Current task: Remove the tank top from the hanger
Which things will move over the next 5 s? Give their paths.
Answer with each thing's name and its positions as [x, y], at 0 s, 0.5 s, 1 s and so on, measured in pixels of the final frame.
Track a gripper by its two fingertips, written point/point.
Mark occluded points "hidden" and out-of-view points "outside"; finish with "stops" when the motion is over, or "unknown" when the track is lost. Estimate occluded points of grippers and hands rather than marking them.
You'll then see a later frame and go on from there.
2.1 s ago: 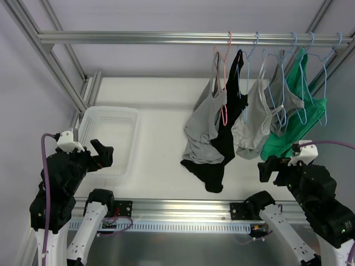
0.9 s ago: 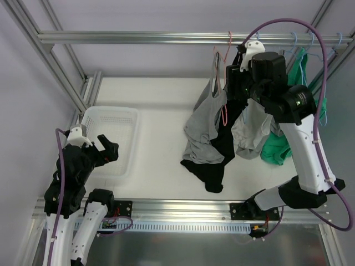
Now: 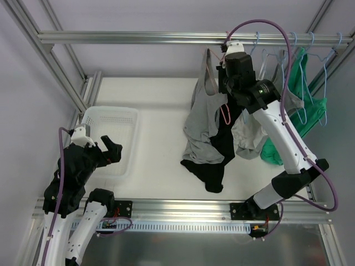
gray tank top: [204, 118] [206, 119] [207, 130] [210, 145] [213, 150] [203, 145] [197, 155] [198, 170] [198, 172] stops
pink hanger: [220, 76] [226, 77] [224, 103] [227, 137] [233, 147] [233, 155] [211, 142] [179, 117] [189, 104] [205, 96] [221, 88]
robot's left gripper: [100, 149]/[121, 145] [102, 149]/[122, 146] [120, 138]/[137, 140] [181, 116]/[198, 131] [192, 113]/[194, 114] [160, 99]/[161, 100] [172, 125]/[173, 125] [187, 168]/[187, 168] [172, 176]/[173, 176] [155, 173]/[173, 177] [145, 161]/[165, 165]
robot's right gripper: [223, 81]/[223, 81] [230, 72]/[230, 72] [224, 112]/[225, 112] [232, 144]/[232, 144] [240, 153]/[240, 153] [242, 166]/[242, 166] [243, 174]/[243, 173] [194, 130]/[194, 130] [228, 101]/[228, 101] [229, 110]/[230, 110] [224, 100]/[225, 100]

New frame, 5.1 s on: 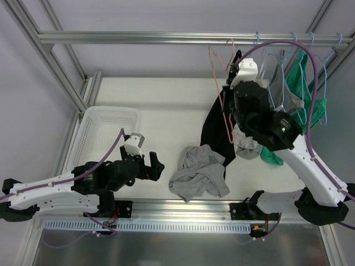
gray tank top: [200, 173] [200, 173] [200, 173] [200, 173] [197, 174] [182, 165] [155, 146] [128, 144] [110, 146] [110, 154] [110, 154]
pink hanger: [224, 86] [212, 80] [207, 77] stops
robot's left gripper: [144, 160]/[164, 165] [142, 161]/[162, 167] [148, 161]/[169, 169] [181, 153]/[200, 163] [195, 163]/[210, 171] [190, 162]/[191, 163] [148, 130]/[149, 130] [100, 107]/[101, 106] [102, 139]/[105, 137] [100, 130]/[120, 122] [112, 153]/[131, 153]
robot's right gripper: [226, 92]/[226, 92] [213, 80]/[213, 80] [194, 98]/[217, 94] [240, 124]/[264, 120] [241, 141]/[264, 135] [241, 143]/[264, 137] [243, 142]/[265, 136] [238, 139]/[261, 132] [235, 137]/[258, 129] [238, 111]/[263, 106] [244, 88]/[254, 87]

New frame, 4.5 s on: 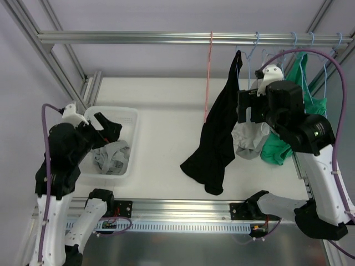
black tank top: [218, 136] [218, 135] [217, 134] [220, 131] [224, 147] [228, 167] [231, 176] [228, 173] [219, 185] [220, 188] [224, 191]
blue hanger: [246, 76] [244, 76] [242, 75] [248, 81] [254, 119] [263, 155] [267, 169] [263, 177] [243, 149] [241, 105] [278, 89]
robot's left gripper: [101, 130]/[120, 124] [113, 153]/[131, 153] [113, 153]/[131, 154] [114, 153]/[132, 155] [124, 121]/[139, 129] [205, 117]/[223, 137] [230, 120]/[233, 122] [198, 104]/[198, 104] [186, 141]/[186, 142] [224, 204]/[224, 205] [208, 180]/[209, 181]
robot's right gripper: [238, 109]/[263, 104] [243, 88]/[253, 86] [243, 81]/[243, 81] [252, 79]/[252, 79] [260, 130]/[260, 130] [265, 167]/[265, 167] [277, 185]/[277, 185] [274, 196]/[274, 196] [266, 184]/[266, 184] [245, 130]/[245, 130] [279, 119]/[279, 119]

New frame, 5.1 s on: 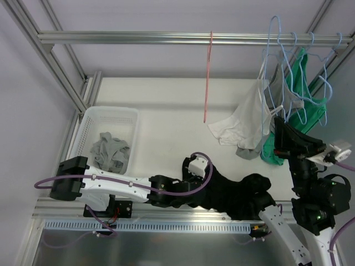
black tank top: [225, 191] [220, 190] [217, 189] [217, 189] [217, 189] [217, 189] [217, 189] [191, 186] [172, 159] [127, 125] [114, 135]
blue hanger: [283, 87] [263, 106] [244, 106] [230, 74] [223, 74] [217, 75] stops
robot's left gripper: [204, 180]/[205, 180] [174, 167]/[179, 168] [157, 163]/[176, 169] [159, 169]/[178, 178] [166, 171]/[185, 181] [192, 172]/[210, 185] [214, 181]/[228, 197] [209, 186]/[210, 186] [171, 159]/[172, 159] [130, 116]/[131, 116] [111, 137]/[112, 136]
robot's right gripper: [277, 116]/[277, 116] [271, 130]/[271, 130] [246, 111]/[246, 111] [232, 78]/[232, 78] [220, 82]/[221, 82] [238, 116]/[262, 113] [263, 146]/[287, 139] [259, 158]/[280, 146] [258, 157]/[279, 145] [255, 152]/[277, 142] [244, 147]/[265, 138]

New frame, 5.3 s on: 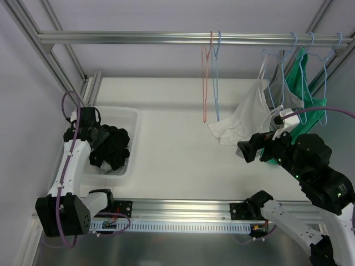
white tank top: [252, 117] [252, 117] [248, 118] [244, 118] [238, 115] [235, 111] [237, 129] [240, 163] [240, 184] stops
blue hanger: [279, 79] [279, 79] [276, 78] [273, 78] [263, 75] [262, 73] [264, 104] [272, 149] [276, 175] [272, 177] [270, 175]
robot's left gripper: [100, 142]/[106, 136] [98, 126]/[114, 114] [106, 145]/[124, 143] [110, 146]/[128, 146] [113, 147]/[130, 148] [113, 147]/[130, 148] [118, 143]/[135, 144] [146, 123]/[161, 136] [218, 118]/[230, 137] [230, 122]/[238, 135] [233, 132]/[237, 138]
robot's right gripper: [239, 142]/[260, 134] [256, 105]/[284, 102] [266, 88]/[287, 87] [270, 86]/[272, 86] [262, 83]/[262, 83] [265, 80]/[265, 80] [270, 112]/[270, 112] [276, 179]/[276, 179] [282, 198]/[282, 198] [279, 194]/[279, 194] [278, 191]/[278, 191]

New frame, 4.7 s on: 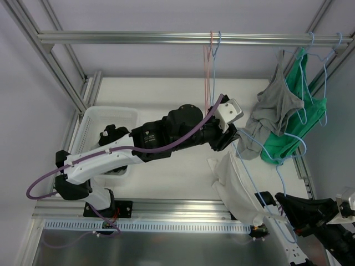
white tank top: [239, 187] [238, 186] [237, 183] [221, 167] [214, 178] [218, 171] [215, 170] [184, 169] [176, 170] stops
blue hanger: [271, 176] [270, 174] [266, 170] [247, 173] [237, 138] [264, 68] [307, 83] [281, 115] [259, 100] [247, 78] [241, 74]
robot's left gripper: [234, 126]/[240, 135] [234, 135]/[236, 138] [226, 131]/[226, 131] [186, 109]/[187, 109] [173, 130]/[174, 130] [194, 156]/[195, 156] [176, 162]/[176, 162] [145, 140]/[145, 140] [155, 143]/[157, 143] [147, 155]/[163, 158] [146, 159]/[163, 163]
robot's right gripper: [278, 193]/[278, 193] [278, 190]/[278, 190] [276, 185]/[276, 185] [264, 192]/[264, 192] [260, 174]/[260, 174] [263, 98]/[263, 98] [311, 101]/[311, 101] [287, 139]/[287, 139] [260, 123]/[260, 123] [249, 85]/[249, 85] [234, 85]/[234, 85]

